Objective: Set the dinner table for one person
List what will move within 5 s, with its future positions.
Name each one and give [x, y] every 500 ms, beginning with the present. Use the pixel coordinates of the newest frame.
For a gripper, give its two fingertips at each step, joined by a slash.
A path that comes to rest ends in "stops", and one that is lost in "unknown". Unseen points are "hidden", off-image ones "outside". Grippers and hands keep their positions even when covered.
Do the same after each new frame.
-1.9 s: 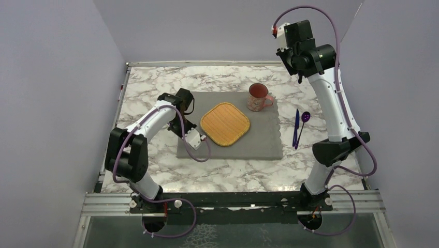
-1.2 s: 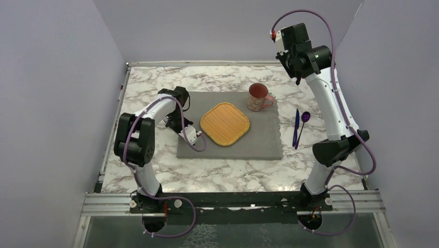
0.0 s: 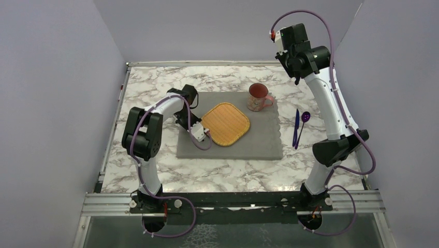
robot's left gripper: [189, 128]/[189, 128] [192, 126]/[186, 130] [203, 112]/[197, 118] [203, 103]/[205, 112] [190, 114]/[199, 119] [179, 112]/[197, 118] [178, 119]/[193, 121] [182, 128]/[193, 127] stops
robot's right gripper: [295, 70]/[299, 68] [295, 71]/[299, 68] [294, 69]/[298, 67] [293, 66]/[296, 64] [290, 67]/[302, 60] [283, 78]/[294, 70] [282, 77]/[294, 70] [285, 75]/[297, 68] [287, 75]/[299, 68] stops

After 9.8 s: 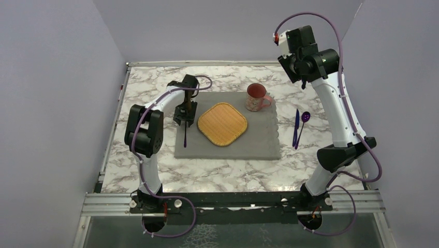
robot's left gripper: [181, 125]/[189, 126] [184, 112]/[190, 113] [184, 106]/[191, 108] [189, 84]/[189, 84] [187, 91]/[187, 91] [188, 91]/[188, 91] [187, 95]/[187, 95] stops
robot's right gripper: [296, 75]/[303, 70] [295, 77]/[303, 72] [290, 92]/[294, 90] [296, 98]/[296, 98] [315, 96]/[315, 96] [328, 100]/[328, 100] [305, 121]/[309, 121] [298, 126]/[303, 127] [302, 128]/[307, 129] stops

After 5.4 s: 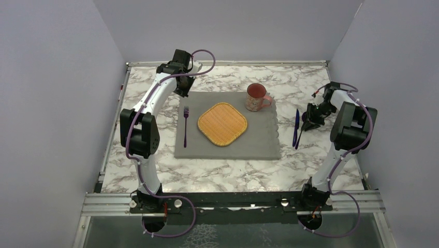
purple spoon: [303, 129] [305, 130] [305, 131] [305, 133] [305, 133] [305, 133] [306, 133] [304, 132] [295, 129] [280, 128] [266, 127]
robot's right gripper: [302, 129]/[304, 130] [306, 130]/[307, 130] [309, 131]/[312, 131] [304, 132]/[307, 133] [303, 131]/[307, 132] [301, 133]/[305, 134] [305, 134]/[306, 135] [309, 132]/[310, 132] [302, 128]/[302, 128] [280, 127]/[280, 127] [264, 129]/[264, 129]

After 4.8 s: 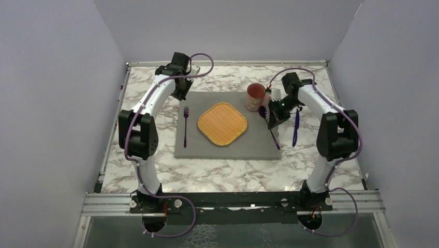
purple spoon: [269, 127] [261, 128] [259, 127] [260, 130] [261, 127] [255, 132] stops
robot's right gripper: [269, 128]/[269, 128] [261, 129]/[261, 129] [258, 128]/[258, 128] [260, 132]/[260, 132] [261, 127]/[261, 127] [260, 127]/[265, 127] [273, 115]/[279, 112] [280, 103]/[285, 100] [289, 108]/[310, 104] [284, 116]/[303, 115] [283, 125]/[301, 127]

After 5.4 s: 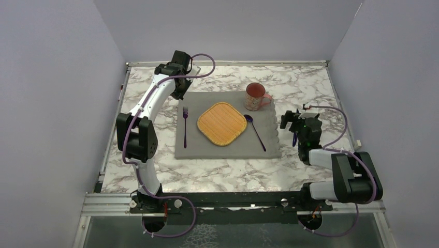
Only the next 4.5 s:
robot's left gripper: [176, 98]/[176, 98] [176, 98]/[176, 98] [176, 98]/[176, 98] [179, 95]/[179, 95] [183, 96]/[183, 96] [183, 95]/[183, 95] [182, 94]/[182, 94] [184, 90]/[184, 90] [188, 88]/[188, 88] [189, 86]/[189, 86]
robot's right gripper: [284, 115]/[302, 116] [278, 117]/[296, 116] [273, 117]/[291, 114] [273, 117]/[291, 114] [273, 117]/[291, 114] [273, 115]/[291, 112] [285, 84]/[306, 86] [289, 88]/[309, 95] [265, 100]/[279, 108] [257, 112]/[270, 119]

